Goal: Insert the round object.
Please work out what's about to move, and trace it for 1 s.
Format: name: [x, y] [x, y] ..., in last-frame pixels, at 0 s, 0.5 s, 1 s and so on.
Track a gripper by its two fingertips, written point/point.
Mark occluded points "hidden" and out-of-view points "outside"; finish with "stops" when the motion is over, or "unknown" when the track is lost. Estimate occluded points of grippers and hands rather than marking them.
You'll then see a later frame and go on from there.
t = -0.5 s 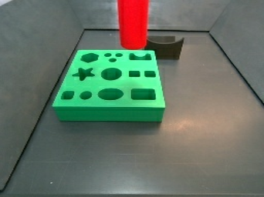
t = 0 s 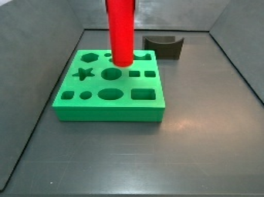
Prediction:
red cylinder: [121, 30] [110, 41] [100, 48]
green shape-sorter block: [111, 86] [111, 86] [106, 88]
robot gripper: [106, 13]/[136, 12] [94, 30]/[124, 28] [84, 39]/[113, 37]

